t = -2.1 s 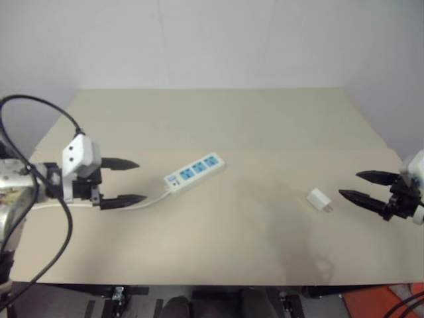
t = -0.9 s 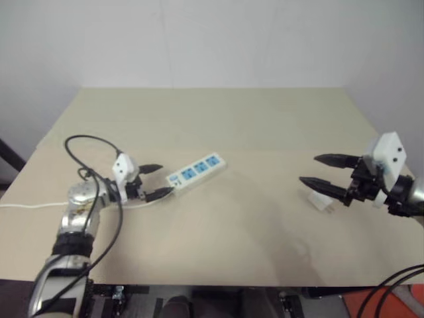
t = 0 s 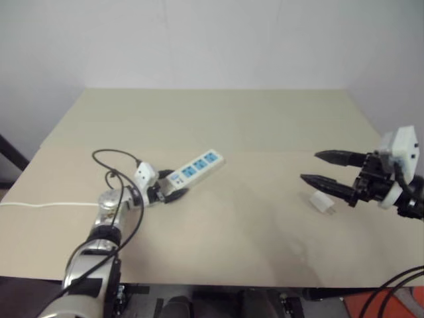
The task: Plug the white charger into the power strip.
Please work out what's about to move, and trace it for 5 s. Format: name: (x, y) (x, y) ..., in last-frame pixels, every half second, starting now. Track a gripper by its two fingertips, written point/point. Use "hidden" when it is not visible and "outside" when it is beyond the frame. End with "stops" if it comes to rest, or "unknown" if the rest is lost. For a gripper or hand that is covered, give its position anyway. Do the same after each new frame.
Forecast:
white power strip with blue sockets: (195, 170) (197, 171) (209, 178) (226, 197) (231, 203) (232, 203) (233, 205) (232, 205) (231, 205) (229, 205) (227, 205)
white charger: (322, 202) (324, 203) (325, 203) (325, 203) (325, 203) (325, 203) (325, 203) (325, 203) (323, 201) (267, 167) (224, 177)
left gripper: (176, 171)/(189, 189) (180, 173)/(193, 190) (187, 177)/(198, 195) (201, 186)/(207, 209) (207, 192)/(211, 217) (207, 192)/(211, 217) (209, 193)/(213, 219) (207, 194)/(211, 219) (206, 194)/(210, 219) (204, 194)/(208, 219) (202, 194)/(206, 219)
right gripper: (314, 154)/(300, 176) (317, 151)/(302, 172) (319, 149)/(304, 171) (324, 154)/(307, 173) (339, 166)/(320, 177) (328, 185)/(312, 194) (327, 189)/(311, 199) (325, 194)/(307, 207) (318, 195)/(309, 202) (262, 162)/(255, 168) (220, 170)/(214, 178)

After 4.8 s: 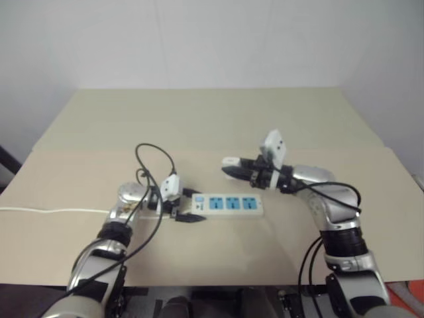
white power strip with blue sockets: (227, 205) (226, 205) (228, 208) (229, 210) (232, 212) (233, 213) (230, 213) (230, 215) (232, 217) (226, 216) (226, 217)
white charger: (231, 168) (213, 191) (214, 193) (215, 196) (218, 198) (221, 201) (218, 201) (219, 203) (222, 204) (215, 204) (215, 205)
left gripper: (203, 194)/(207, 219) (201, 194)/(205, 219) (203, 196)/(207, 221) (205, 198)/(208, 223) (207, 200)/(211, 225) (208, 200)/(211, 226) (204, 201)/(208, 227) (205, 203)/(208, 229) (206, 203)/(209, 230) (201, 203)/(204, 229) (201, 204)/(205, 230)
right gripper: (228, 161)/(221, 169) (209, 184)/(203, 193) (210, 186)/(205, 196) (211, 189)/(206, 199) (214, 191)/(210, 202) (216, 193)/(212, 204) (214, 194)/(209, 204) (215, 196)/(210, 207) (217, 197)/(213, 208) (211, 197)/(207, 209) (211, 198)/(207, 209)

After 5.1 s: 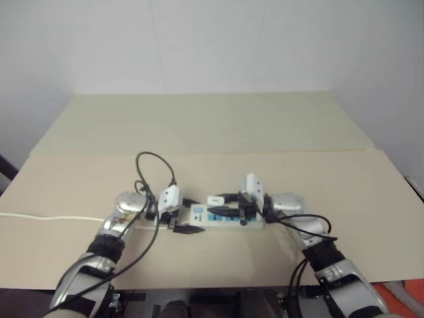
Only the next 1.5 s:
right gripper: (211, 198)/(207, 209) (223, 194)/(219, 209) (235, 189)/(231, 209) (246, 185)/(244, 207)

